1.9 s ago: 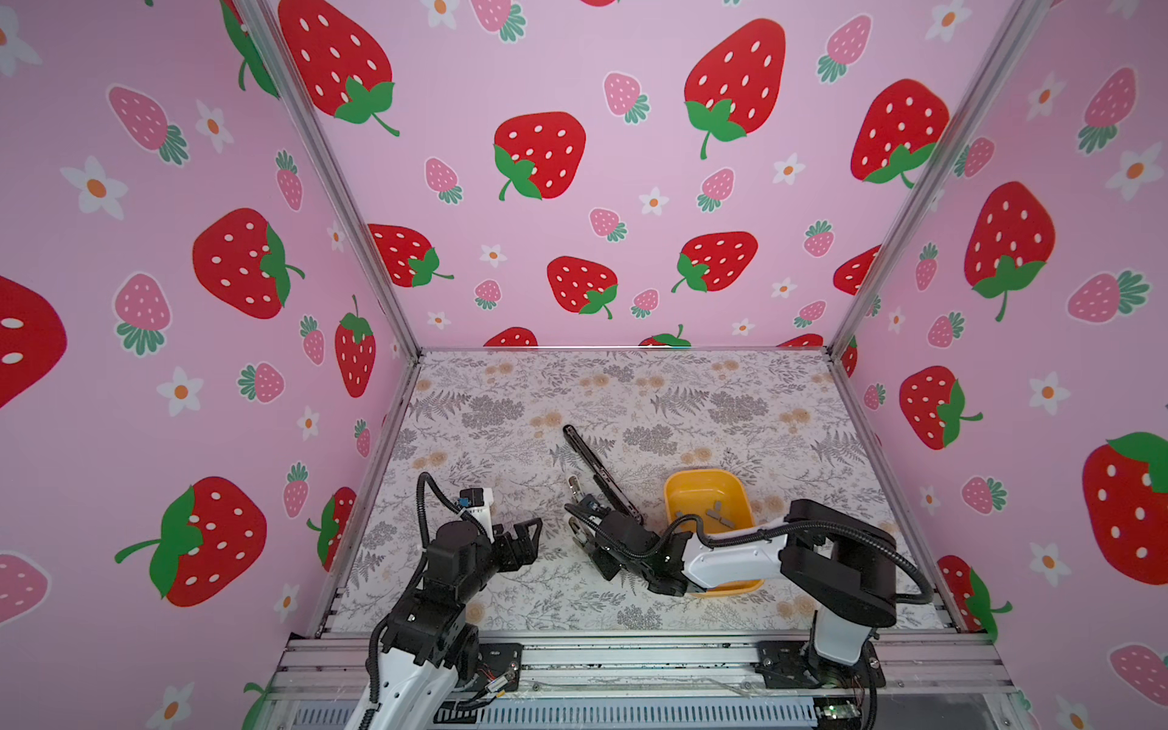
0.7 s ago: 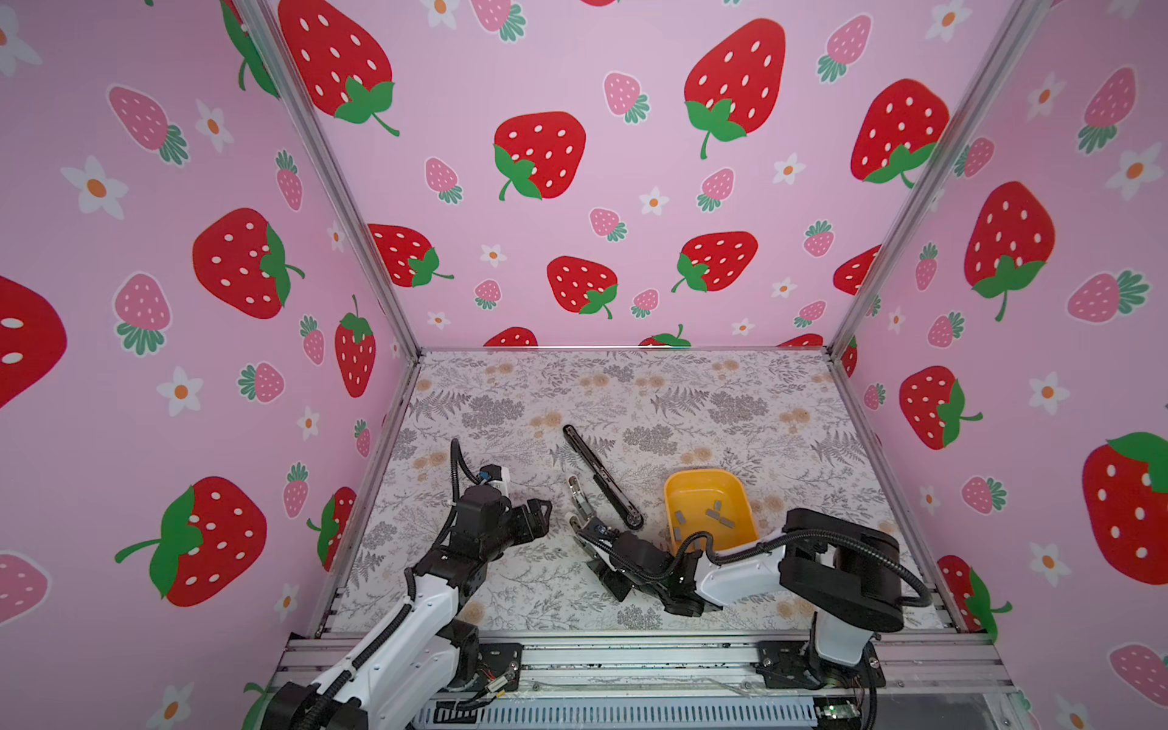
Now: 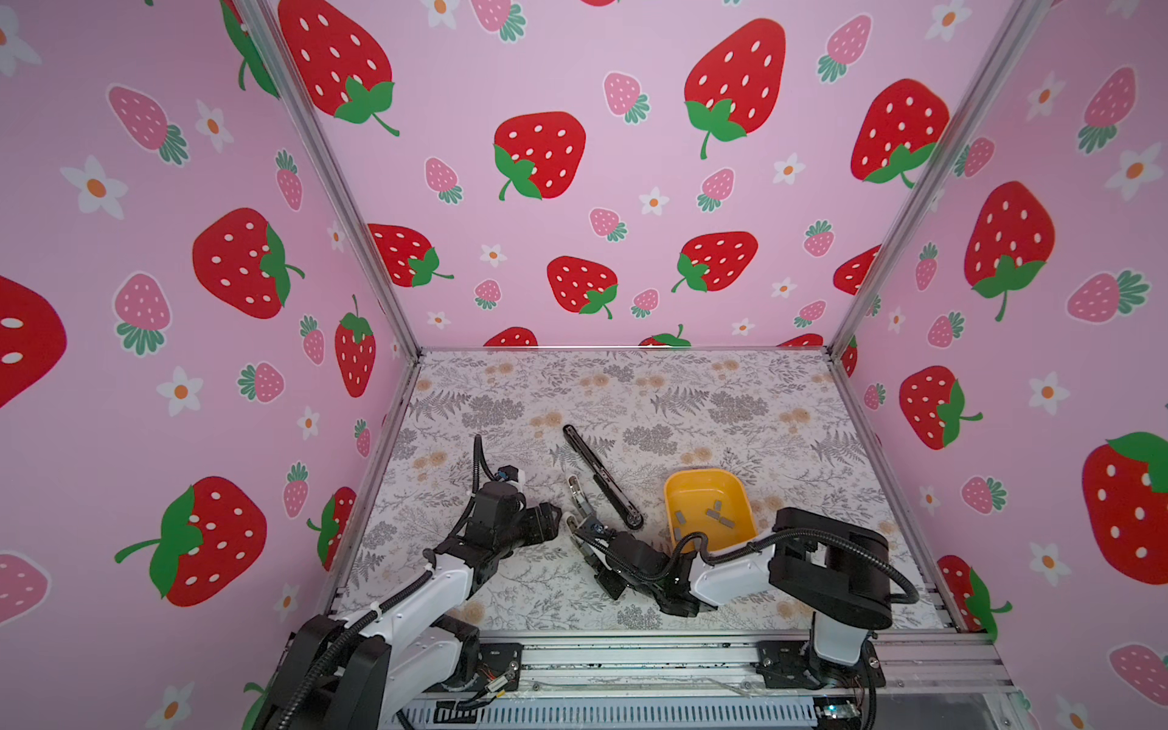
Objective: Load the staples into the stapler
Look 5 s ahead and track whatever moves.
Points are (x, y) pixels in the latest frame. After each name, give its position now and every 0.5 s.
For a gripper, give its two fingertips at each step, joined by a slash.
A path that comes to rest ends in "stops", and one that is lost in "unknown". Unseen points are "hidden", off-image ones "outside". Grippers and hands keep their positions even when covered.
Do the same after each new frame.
left gripper: (548, 504)/(562, 511) (564, 513)/(577, 520) (568, 524)/(579, 535) (569, 526)/(581, 534) (569, 526)/(582, 533) (569, 527)/(582, 534) (569, 528)/(582, 535) (570, 529)/(582, 535) (571, 528)/(584, 533) (567, 511)/(580, 515) (550, 476)/(564, 478)

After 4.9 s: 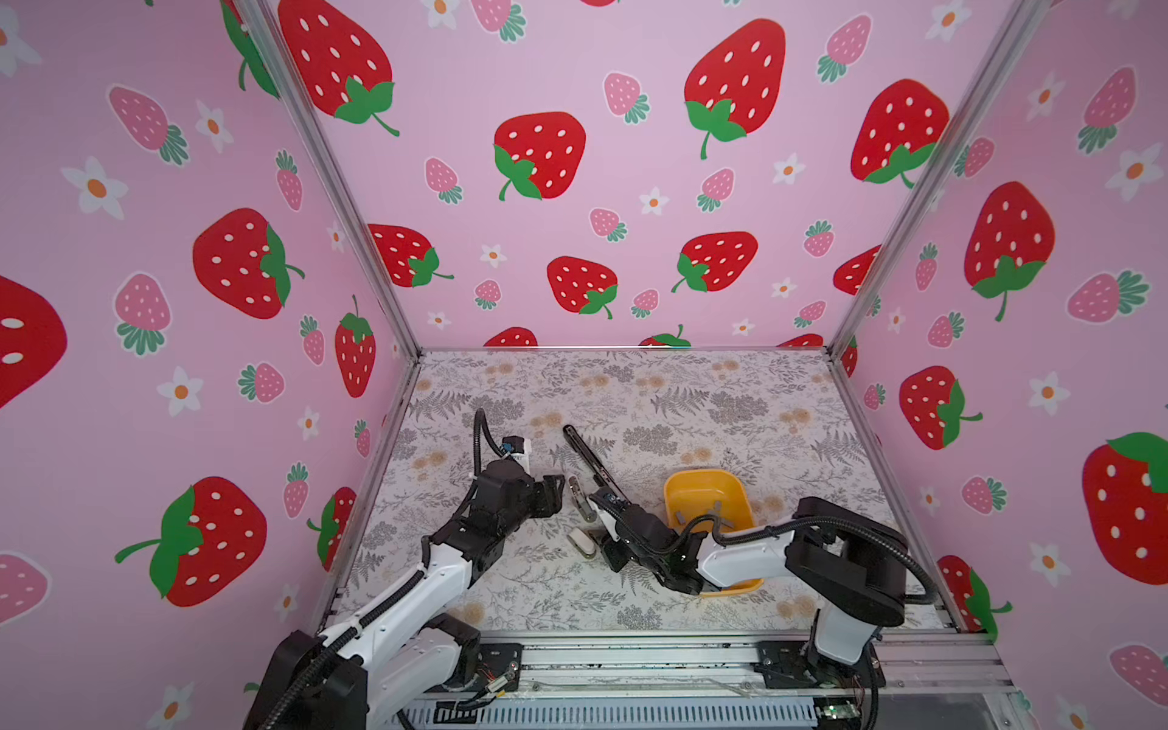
left gripper: (549, 476)/(564, 478) (552, 472)/(565, 478) (552, 471)/(564, 478) (561, 472)/(573, 480) (571, 492)/(582, 500) (576, 501)/(588, 503) (580, 503)/(591, 506) (582, 504)/(593, 507) (582, 504)/(593, 509) (582, 504)/(594, 507) (577, 502)/(594, 500)

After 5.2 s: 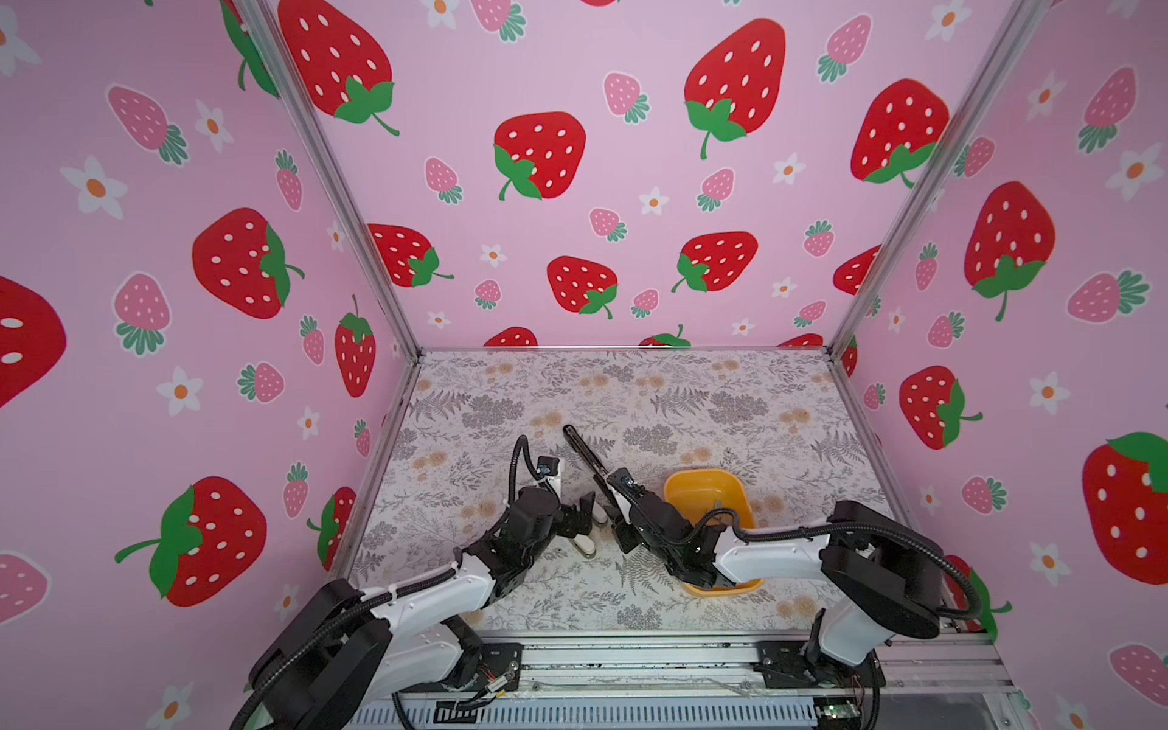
left gripper: (573, 500)/(593, 495) (560, 495)/(583, 490) (547, 490)/(573, 486) (548, 482)/(569, 479) (563, 467)/(577, 469) (579, 451)/(592, 458) (590, 436)/(603, 444) (592, 420)/(605, 428) (580, 405)/(596, 420) (575, 411)/(595, 425) (585, 415)/(602, 429)

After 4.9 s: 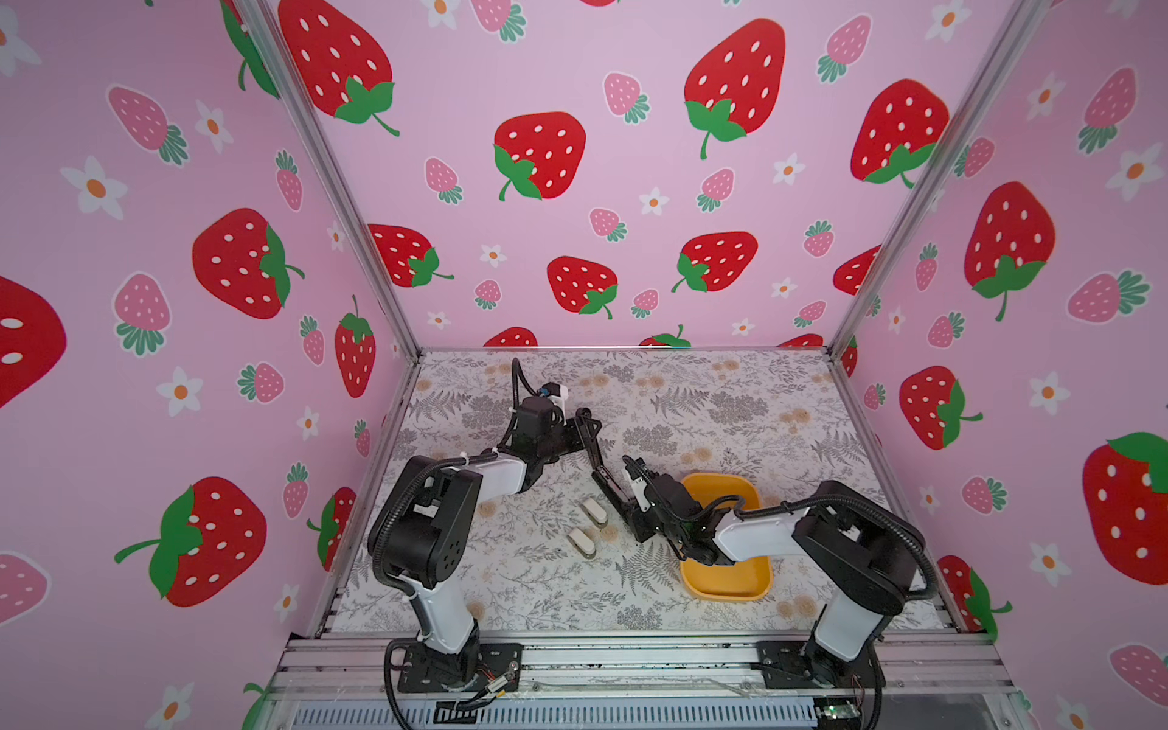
black stapler: (610, 478) (614, 484) (618, 492) (620, 496) (622, 498) (629, 506) stops
left gripper: (582, 412)/(599, 425) (593, 423)/(609, 437) (597, 431)/(612, 446) (600, 434)/(615, 449) (602, 436)/(617, 451) (615, 455)/(628, 473) (620, 472)/(631, 493) (619, 478)/(631, 504) (619, 482)/(631, 506) (608, 493)/(619, 524) (604, 484)/(616, 508)
right gripper: (620, 511)/(635, 500) (624, 515)/(638, 504) (629, 522)/(644, 511) stops

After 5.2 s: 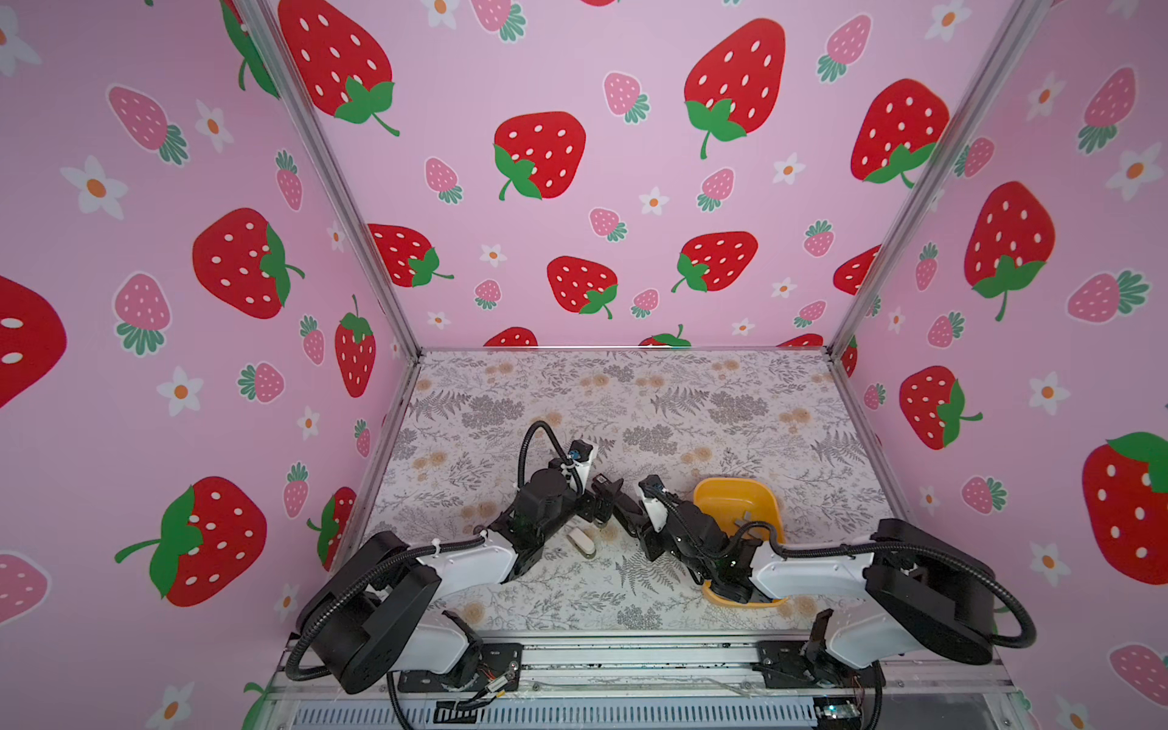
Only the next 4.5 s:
left gripper: (602, 480)/(615, 502) (605, 480)/(617, 501) (607, 483)/(618, 505) (608, 485)/(619, 508) (608, 485)/(619, 510) (605, 482)/(619, 502) (573, 430)/(597, 432) (529, 443)/(555, 450) (489, 446)/(514, 446) (484, 445)/(507, 442)
right gripper: (631, 529)/(646, 518) (624, 521)/(638, 511) (622, 519)/(636, 509) (620, 518)/(635, 507) (620, 518)/(635, 507) (619, 515)/(636, 505) (635, 449)/(673, 447) (767, 441)/(798, 438) (782, 442)/(809, 440) (776, 445)/(805, 447)

